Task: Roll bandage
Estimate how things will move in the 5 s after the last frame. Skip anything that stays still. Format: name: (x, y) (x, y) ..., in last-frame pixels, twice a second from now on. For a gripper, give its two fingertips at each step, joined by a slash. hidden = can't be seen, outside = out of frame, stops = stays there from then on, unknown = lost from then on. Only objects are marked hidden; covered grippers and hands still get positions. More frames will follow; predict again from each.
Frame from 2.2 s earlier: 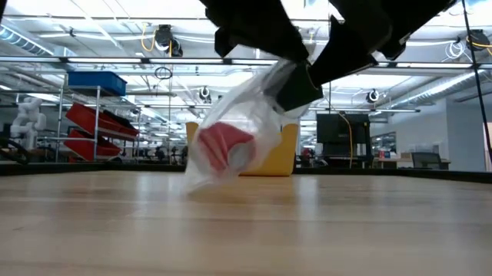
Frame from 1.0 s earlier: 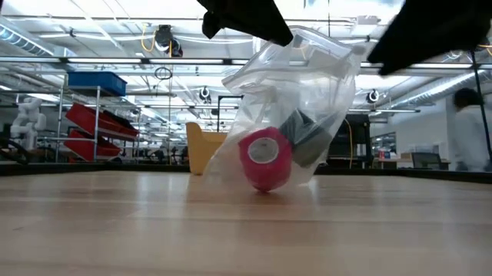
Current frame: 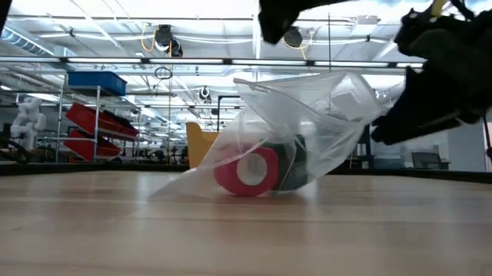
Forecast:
clear plastic zip bag: (281, 136) (250, 134) (232, 135) (223, 134) (215, 133) (225, 135) (241, 117) (248, 112) (247, 108) (246, 106) (249, 105)
red bandage roll: (246, 170) (224, 167) (204, 167) (197, 166) (192, 166) (211, 163) (234, 154) (235, 157) (234, 157) (238, 158) (248, 157)
dark green bandage roll: (281, 163) (249, 159) (226, 159) (217, 159) (211, 158) (219, 142) (222, 124) (224, 123) (223, 120) (226, 120) (230, 120)
robot's left gripper: outside (274, 77)/(276, 67) (253, 114)/(246, 106) (258, 121)/(247, 110) (257, 137)/(246, 130) (250, 118)/(250, 118) (229, 77)/(229, 77) (232, 66)/(232, 66) (233, 60)/(234, 60) (233, 41)/(233, 30) (249, 39)/(250, 32)
robot's right gripper: (376, 139)/(386, 143) (322, 123)/(331, 118) (294, 127)/(297, 117) (276, 115)/(277, 103) (272, 113)/(273, 101) (284, 118)/(286, 107) (289, 37)/(292, 48) (267, 37)/(266, 54) (263, 62)/(262, 64) (266, 66)/(266, 66) (263, 53)/(263, 53)

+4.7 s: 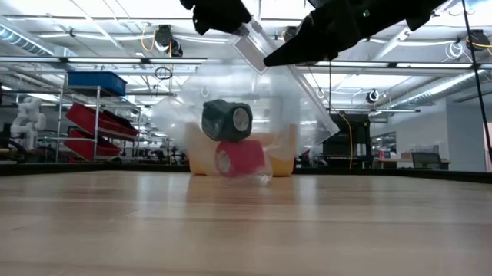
clear plastic zip bag: (246, 105) (251, 104) (241, 109) (246, 108) (246, 109) (227, 104) (196, 88) (188, 76) (190, 69) (195, 64) (199, 60)
red bandage roll: (240, 158) (253, 156) (251, 160) (252, 160) (250, 160) (230, 153) (188, 136) (175, 120) (179, 112) (189, 107) (191, 104)
dark green bandage roll: (227, 120) (233, 120) (228, 125) (227, 125) (226, 125) (212, 114) (179, 87) (171, 75) (175, 69) (182, 65) (185, 61)
robot's left gripper: (245, 35)/(246, 23) (249, 36)/(249, 36) (238, 48)/(238, 48) (240, 43)/(240, 43) (242, 40)/(242, 40) (240, 40)/(240, 40) (230, 11)/(230, 11) outside outside outside outside
robot's right gripper: (266, 62)/(266, 62) (263, 53)/(263, 53) (268, 27)/(265, 32) (255, 8)/(254, 18) (237, 20)/(236, 26) (240, 33)/(240, 34) (245, 44)/(245, 44) (257, 59)/(257, 59) (271, 71)/(271, 71) (280, 82)/(279, 83) (270, 51)/(269, 55)

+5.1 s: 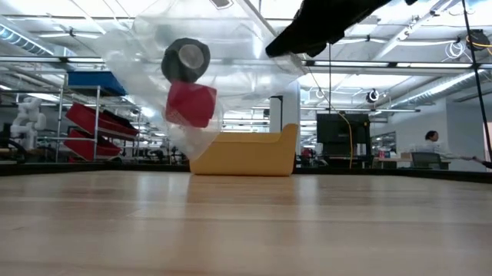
clear plastic zip bag: (199, 60) (232, 75) (256, 98) (249, 114) (241, 130) (238, 139) stops
red bandage roll: (191, 104) (235, 103) (265, 117) hidden hidden hidden hidden hidden hidden hidden hidden
dark green bandage roll: (185, 61) (218, 78) (242, 109) hidden hidden hidden hidden hidden hidden hidden hidden
robot's left gripper: outside (224, 16)/(224, 16) (225, 56)/(225, 56) (222, 95)/(222, 95) (212, 95)/(217, 98) (215, 68)/(221, 68) (187, 23)/(187, 12) (162, 20)/(157, 12) (147, 37)/(143, 31) (131, 52)/(126, 46) (117, 57)/(111, 51)
robot's right gripper: (269, 52)/(268, 54) (267, 39)/(267, 39) (277, 60)/(277, 60) (270, 96)/(270, 96) (263, 103)/(265, 99) (268, 69)/(272, 69) (299, 41)/(299, 41) (332, 26)/(332, 26) (358, 25)/(358, 25) (372, 37)/(372, 37) (384, 40)/(384, 40)

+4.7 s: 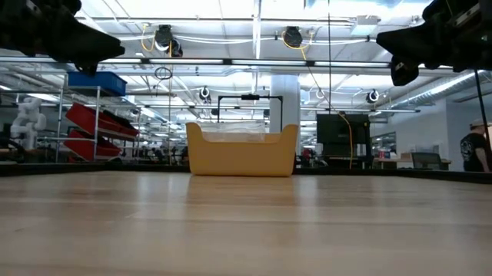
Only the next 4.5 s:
robot's left gripper: (125, 52)/(120, 46) (115, 63)/(110, 58) (115, 67)/(108, 61) (118, 59)/(111, 53) stops
robot's right gripper: (377, 38)/(377, 38) (386, 43)/(386, 43) (390, 54)/(390, 54) (391, 70)/(391, 70) (391, 65)/(391, 65) stops

